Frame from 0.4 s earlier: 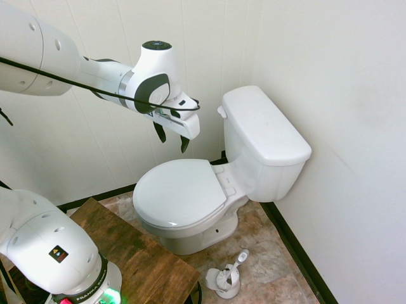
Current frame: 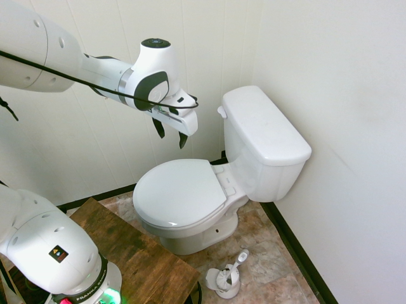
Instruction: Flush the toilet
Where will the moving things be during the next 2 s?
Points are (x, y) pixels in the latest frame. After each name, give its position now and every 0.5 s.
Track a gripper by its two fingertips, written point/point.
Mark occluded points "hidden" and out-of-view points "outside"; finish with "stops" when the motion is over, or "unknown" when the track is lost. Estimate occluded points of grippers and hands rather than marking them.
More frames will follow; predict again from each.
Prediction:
robot gripper: (162, 137)/(181, 148) (180, 114)/(194, 125) (195, 101)/(207, 112) (206, 103)/(214, 109) (218, 105)/(220, 107)

